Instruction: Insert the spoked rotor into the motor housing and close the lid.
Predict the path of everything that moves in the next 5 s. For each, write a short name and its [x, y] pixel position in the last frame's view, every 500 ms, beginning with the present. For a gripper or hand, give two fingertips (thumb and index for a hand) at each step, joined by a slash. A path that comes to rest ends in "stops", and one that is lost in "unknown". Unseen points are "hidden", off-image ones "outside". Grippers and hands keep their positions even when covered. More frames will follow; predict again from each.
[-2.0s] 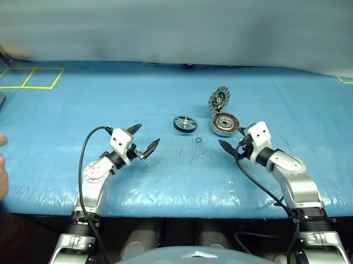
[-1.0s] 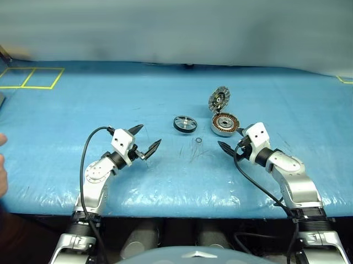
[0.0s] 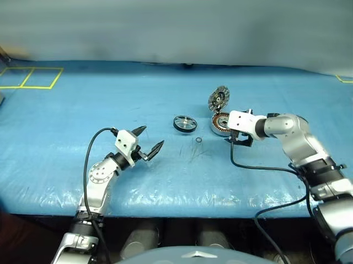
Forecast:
motor housing with copper coils: [225, 124] [226, 124] [227, 124] [224, 133] [219, 148] [200, 152] [189, 150] [182, 150] [177, 151] [175, 151] [173, 151]
round metal lid with circuit board: [219, 99] [220, 99] [222, 98] [224, 107] [227, 121] [215, 128] [202, 127] [198, 127] [192, 128] [190, 127] [188, 127]
left gripper: [146, 126]/[164, 140] [145, 128]/[163, 142] [145, 129]/[162, 143] [144, 129]/[162, 143] [143, 129]/[161, 142] [152, 129]/[168, 144] [153, 127]/[169, 144] [153, 128]/[169, 146] [157, 129]/[172, 147] [147, 134]/[162, 151] [138, 136]/[155, 152]
right gripper: [224, 139]/[234, 122] [224, 136]/[233, 122] [224, 134]/[232, 123] [220, 143]/[228, 132] [212, 158]/[223, 147] [192, 163]/[205, 151] [180, 160]/[193, 148] [179, 157]/[194, 146] [189, 154]/[207, 140] [193, 151]/[211, 141] [187, 148]/[204, 138]

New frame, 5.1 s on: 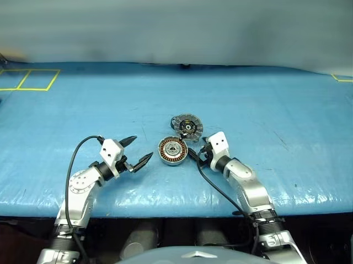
small dark ring washer: [196, 140] [201, 144] [202, 148] [180, 147] [174, 148] stops
left gripper: [137, 136]/[153, 152] [141, 134]/[157, 151] [148, 133]/[162, 151] [154, 138]/[167, 157] [157, 142]/[168, 161] [157, 142]/[169, 162] [157, 142]/[168, 161] [156, 140]/[168, 160] [151, 125]/[164, 143] [148, 109]/[161, 125] [149, 118]/[163, 134]
right gripper: [186, 147]/[202, 137] [194, 147]/[205, 142] [199, 150]/[204, 147] [178, 151]/[183, 145] [172, 151]/[176, 145] [173, 150]/[175, 146] [174, 148]/[177, 144] [177, 146]/[179, 142] [181, 150]/[184, 146] [185, 148]/[188, 145] [193, 137]/[197, 134]
human hand on the right: outside outside outside outside outside outside outside [342, 224]/[336, 234] [346, 220]/[343, 229] [343, 212]/[341, 220] [334, 180]/[336, 188]

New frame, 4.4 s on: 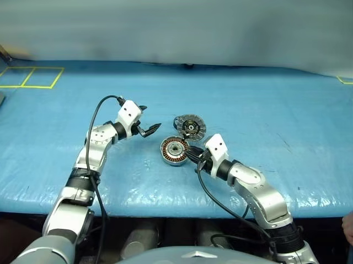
round metal lid with circuit board: [191, 127] [188, 127] [184, 126] [183, 126] [182, 126] [181, 126] [181, 126] [181, 126] [183, 126] [185, 126] [188, 126]
spoked rotor with black rim: [185, 124] hidden hidden hidden hidden hidden hidden [211, 131] [221, 143] [231, 154] [234, 158]
left gripper: [147, 107]/[161, 123] [149, 116]/[163, 133] [151, 125]/[164, 142] [152, 132]/[164, 150] [151, 136]/[162, 154] [149, 138]/[161, 156] [149, 138]/[161, 155] [148, 137]/[161, 155] [150, 138]/[162, 156] [151, 138]/[163, 157] [152, 142]/[164, 159]
right gripper: [184, 151]/[186, 147] [192, 140]/[195, 136] [200, 129]/[203, 125] [196, 124]/[198, 120] [191, 126]/[193, 122] [191, 126]/[193, 123] [196, 118]/[198, 115] [202, 112]/[205, 109] [215, 134]/[221, 129] [229, 156]/[237, 148] [235, 162]/[243, 154]
human hand on the right: [345, 218]/[343, 226] [336, 187]/[337, 194] [326, 155]/[331, 163] [325, 130]/[326, 138] [271, 125]/[269, 133] [211, 76]/[207, 84] [202, 98]/[203, 103] [202, 118]/[201, 128] [263, 145]/[258, 150] [325, 172]/[316, 172] [335, 181]/[328, 182]

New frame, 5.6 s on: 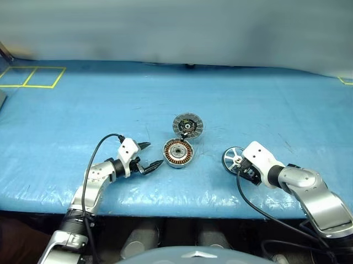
spoked rotor with black rim: [236, 161] [223, 157] [206, 153] [189, 149] [184, 148] [181, 147] [179, 148] [177, 150] stops
right gripper: [233, 168]/[242, 157] [220, 165]/[229, 154] [204, 161]/[212, 151] [188, 157]/[195, 147] [184, 156]/[190, 146] [181, 155]/[188, 145] [178, 154]/[184, 144] [174, 151]/[178, 143] [172, 148]/[175, 142] [173, 147]/[176, 142] [174, 145]/[176, 142]

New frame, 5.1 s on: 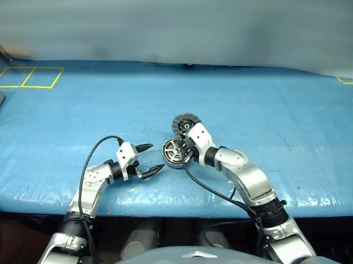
round metal lid with circuit board: [186, 126] [186, 126] [185, 126] [184, 127] [184, 127] [183, 128] [182, 133] [179, 139] [174, 150] stops
left gripper: [154, 145]/[165, 164] [154, 145]/[165, 164] [153, 146]/[165, 165] [153, 146]/[165, 165] [153, 146]/[164, 166] [152, 147]/[164, 167] [152, 148]/[163, 167] [151, 148]/[162, 168] [149, 151]/[161, 169] [149, 151]/[161, 169] [152, 150]/[163, 169]
right gripper: [174, 145]/[176, 142] [175, 147]/[177, 144] [175, 149]/[178, 145] [172, 146]/[175, 143] [182, 145]/[184, 142] [196, 142]/[198, 139] [183, 134]/[185, 132] [172, 131]/[173, 128] [167, 146]/[169, 144] [167, 147]/[168, 146] [172, 146]/[179, 139]

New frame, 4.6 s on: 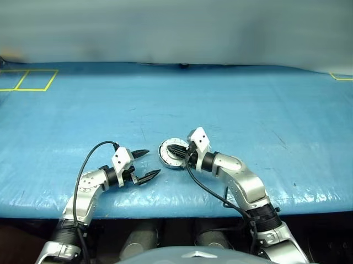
left gripper: [149, 151]/[161, 169] [152, 150]/[164, 169] [152, 150]/[164, 169] [152, 150]/[164, 169] [152, 150]/[164, 169] [152, 150]/[164, 169] [152, 150]/[164, 169] [151, 143]/[164, 160] [156, 143]/[165, 154] [163, 146]/[165, 149] [164, 147]/[165, 149]
right gripper: [167, 147]/[168, 146] [174, 146]/[182, 137] [169, 150]/[181, 139] [166, 154]/[180, 140] [165, 153]/[178, 141] [162, 152]/[177, 140] [162, 152]/[176, 140] [163, 152]/[177, 140] [164, 152]/[178, 140] [165, 152]/[179, 140] [168, 148]/[184, 139]

